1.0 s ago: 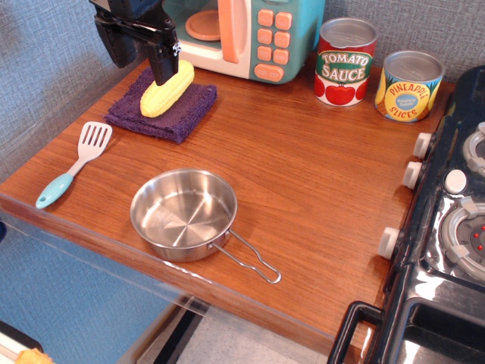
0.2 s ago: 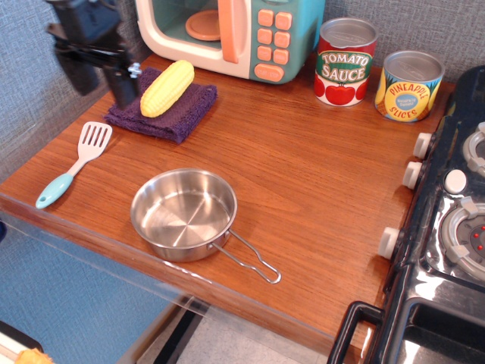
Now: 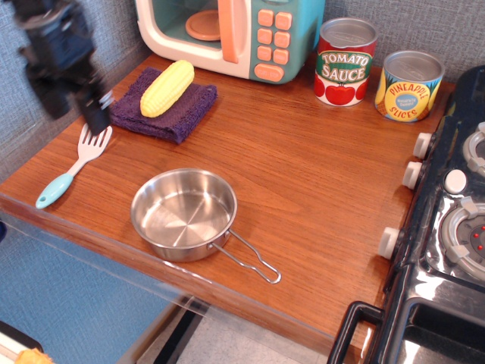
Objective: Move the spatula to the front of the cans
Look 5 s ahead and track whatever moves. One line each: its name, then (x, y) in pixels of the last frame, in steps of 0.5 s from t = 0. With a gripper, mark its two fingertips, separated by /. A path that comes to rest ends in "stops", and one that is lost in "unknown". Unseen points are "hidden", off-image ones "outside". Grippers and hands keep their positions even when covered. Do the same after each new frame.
white spatula with light blue handle: (77, 162) (77, 162) (77, 162) (76, 150) (76, 97) (223, 85) (299, 113) (323, 142) stops
black robot gripper: (56, 116)/(98, 132) (39, 153)/(78, 170) (39, 180)/(73, 193) (44, 172)/(66, 181) (42, 119)/(65, 130) (191, 104)/(212, 113) (271, 132)/(292, 139) (290, 154)/(316, 165) (268, 122)/(319, 143) (147, 112)/(197, 128) (111, 121)/(158, 138)

